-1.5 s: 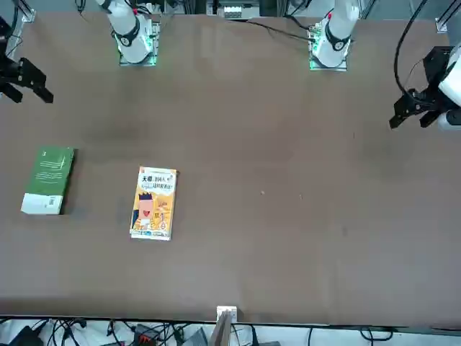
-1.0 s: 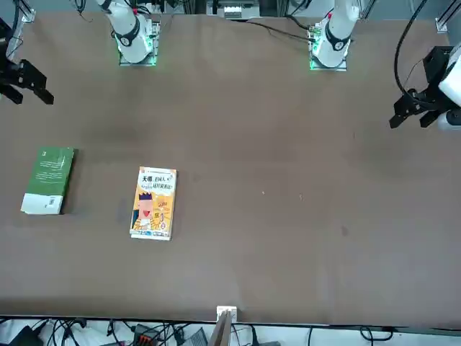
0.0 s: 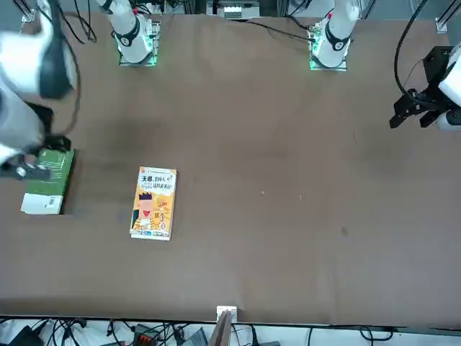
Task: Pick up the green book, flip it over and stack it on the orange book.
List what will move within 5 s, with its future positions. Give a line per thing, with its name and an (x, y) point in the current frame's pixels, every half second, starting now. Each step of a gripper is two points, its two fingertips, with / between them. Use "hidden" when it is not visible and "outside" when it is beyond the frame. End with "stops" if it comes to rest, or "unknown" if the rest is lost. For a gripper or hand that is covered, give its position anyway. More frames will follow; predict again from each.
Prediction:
green book: (48, 180) (48, 180) (48, 180) (48, 180) (48, 180) (48, 180) (48, 180) (48, 180) (47, 180) (43, 179) (26, 173)
left gripper: (67, 151)/(39, 154) (66, 160)/(44, 161) (64, 170)/(49, 168) (62, 177)/(51, 174) (63, 177)/(55, 174) (61, 176)/(54, 173) (59, 176)/(52, 173) (57, 176)/(51, 173) (55, 176)/(51, 174) (50, 175)/(47, 174) (29, 168)/(25, 167)

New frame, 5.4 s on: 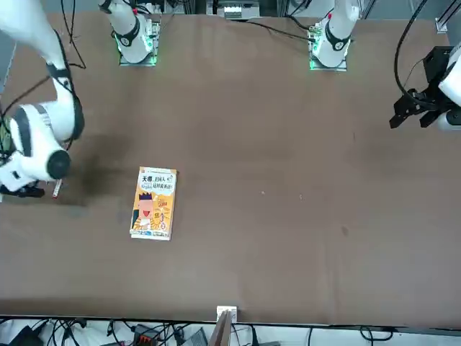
green book: (4, 160) (42, 173) (88, 183) (131, 186) (157, 188) (162, 195) (168, 199) (169, 199) (167, 196) (163, 193) (159, 193)
left gripper: (5, 156)/(1, 156) (45, 163)/(42, 163) (90, 169)/(90, 168) (129, 175)/(132, 174) (152, 183)/(154, 182) (157, 193)/(159, 192) (162, 197)/(164, 196) (163, 196)/(165, 196) (160, 194)/(162, 193) (154, 191)/(156, 189) (148, 190)/(150, 189)

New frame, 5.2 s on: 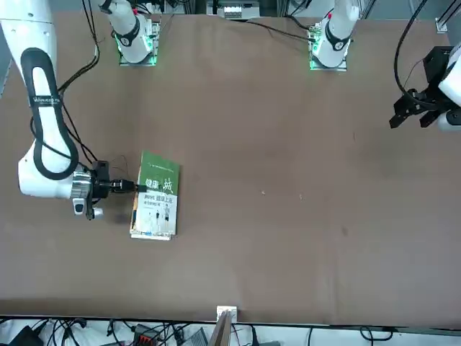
left gripper: (145, 190)/(147, 189) (143, 195)/(144, 194) (143, 194)/(144, 193) (142, 192)/(144, 191) (141, 192)/(143, 191) (142, 192)/(143, 192) (135, 196)/(138, 195) (110, 204)/(122, 203) (77, 201)/(98, 199) (45, 185)/(72, 183) (19, 163)/(50, 161)

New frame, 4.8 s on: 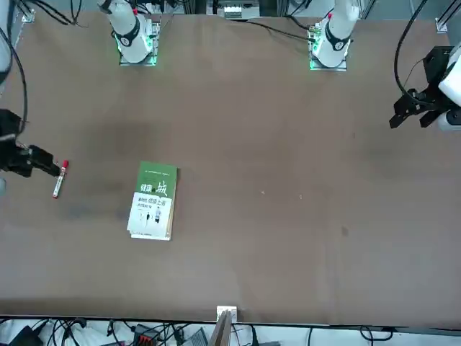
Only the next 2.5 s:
left gripper: (30, 176)/(59, 174) (9, 149)/(41, 149) (4, 129)/(36, 129) (10, 126)/(41, 128) (16, 124)/(47, 126) (19, 123)/(50, 125)

